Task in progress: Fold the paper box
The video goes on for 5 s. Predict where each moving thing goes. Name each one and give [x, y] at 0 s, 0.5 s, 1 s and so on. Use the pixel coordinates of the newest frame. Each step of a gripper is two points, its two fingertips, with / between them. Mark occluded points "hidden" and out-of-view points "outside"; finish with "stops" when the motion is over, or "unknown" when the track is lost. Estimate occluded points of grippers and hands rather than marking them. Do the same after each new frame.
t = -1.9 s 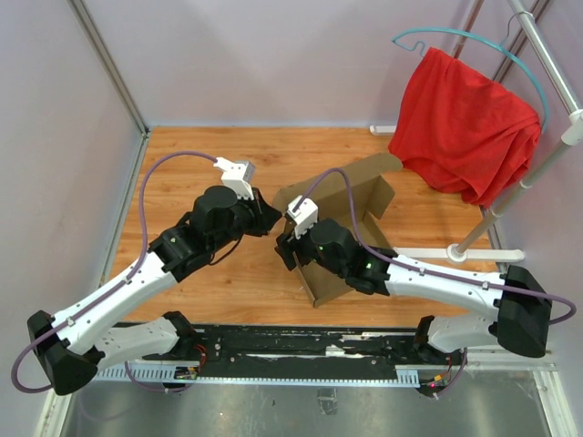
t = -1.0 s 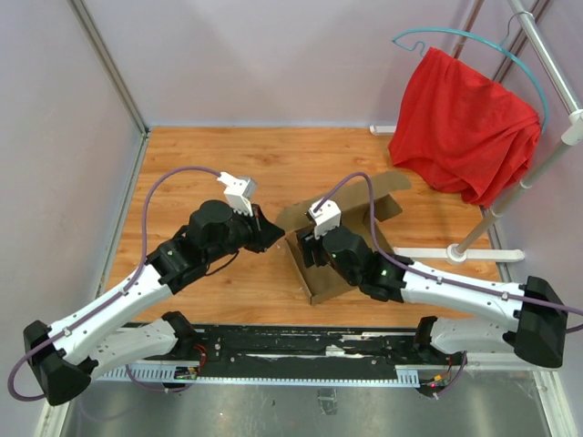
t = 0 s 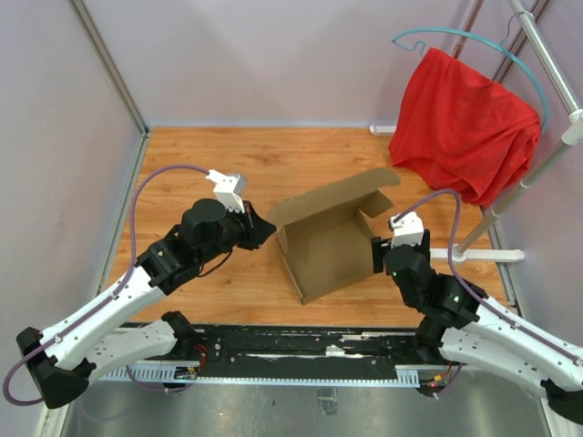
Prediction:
brown cardboard box: [332, 232] [332, 231] [332, 231] [332, 230] [332, 226] [332, 225] [331, 235] [329, 242] [329, 244] stops
robot's left gripper: [275, 226]/[275, 226] [277, 224]/[277, 224] [277, 222]/[277, 222] [278, 221]/[278, 221] [280, 217]/[280, 217] [281, 213]/[281, 213] [278, 236]/[278, 236] [267, 248]/[275, 249] [253, 254]/[262, 255] [263, 261]/[277, 261] [271, 260]/[284, 260]
robot's right gripper: [379, 246]/[408, 241] [373, 229]/[401, 224] [363, 217]/[388, 210] [354, 211]/[375, 204] [351, 203]/[371, 196] [349, 196]/[370, 189] [363, 219]/[390, 211] [376, 238]/[405, 230] [374, 220]/[397, 211] [359, 228]/[382, 225] [355, 240]/[379, 238]

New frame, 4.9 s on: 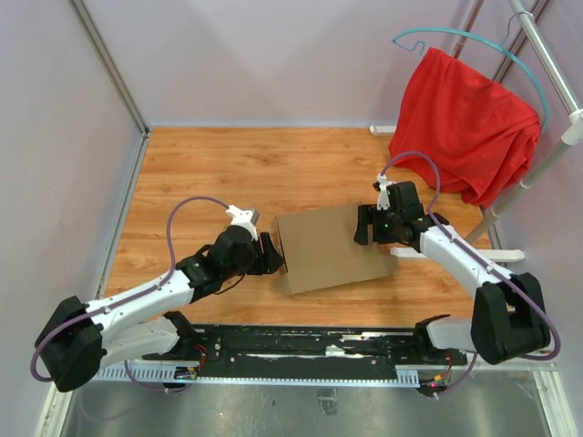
brown cardboard box: [331, 249] [328, 249] [315, 239] [313, 234] [311, 229] stops
robot's left gripper: [270, 259]/[283, 259] [276, 257]/[290, 257] [267, 238]/[281, 239] [265, 223]/[280, 223] [245, 223]/[266, 223] [249, 251]/[267, 250] [258, 247]/[277, 247] [263, 252]/[281, 253] [272, 252]/[288, 254] [255, 248]/[279, 249] [249, 249]/[274, 250]
robot's right gripper: [356, 238]/[379, 236] [350, 240]/[371, 237] [337, 235]/[358, 232] [334, 223]/[355, 220] [344, 224]/[371, 221] [344, 262]/[372, 257] [342, 261]/[371, 256] [332, 264]/[361, 257] [327, 262]/[355, 253] [334, 262]/[364, 254] [333, 262]/[363, 254]

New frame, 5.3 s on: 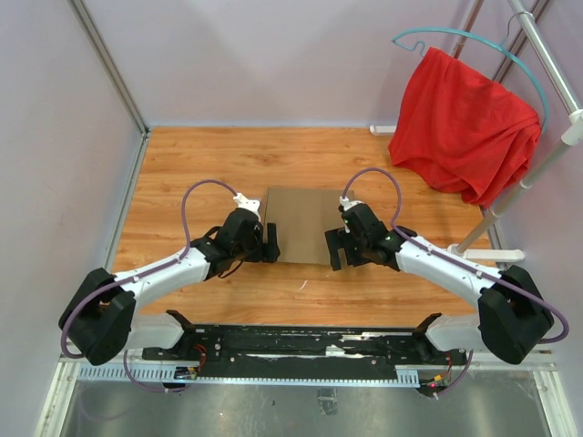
robot's left gripper: [255, 249]/[279, 251] [262, 254]/[284, 256] [263, 253]/[284, 256] [265, 255]/[285, 257] [265, 255]/[285, 258] [266, 255]/[286, 258] [265, 259]/[284, 262] [262, 262]/[281, 264] [259, 260]/[275, 261] [273, 251]/[274, 251] [278, 257]/[279, 257]
robot's right gripper: [332, 262]/[362, 254] [329, 264]/[357, 256] [330, 265]/[359, 257] [330, 267]/[359, 259] [330, 266]/[359, 258] [332, 267]/[361, 259] [333, 267]/[362, 260] [335, 269]/[365, 262] [338, 260]/[364, 253] [323, 178]/[325, 177] [307, 183]/[309, 183]

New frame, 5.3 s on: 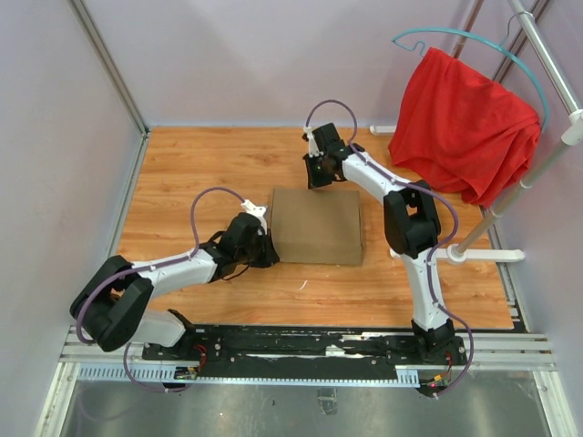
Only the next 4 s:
brown cardboard box: [316, 227] [316, 235] [316, 241] [314, 243] [310, 240] [301, 231] [292, 223] stops
robot's left gripper: [278, 258]/[279, 258] [277, 258]/[277, 258] [301, 266]/[302, 266] [331, 286]/[332, 286] [338, 281]/[340, 282] [323, 262]/[327, 263] [317, 243]/[331, 248] [272, 225]/[302, 233] [239, 236]/[271, 244]
robot's right gripper: [309, 188]/[311, 188] [312, 200]/[313, 200] [331, 211]/[332, 211] [343, 214]/[344, 214] [335, 213]/[336, 212] [314, 197]/[316, 197] [313, 185]/[328, 179] [346, 196]/[369, 190] [359, 231]/[382, 225]

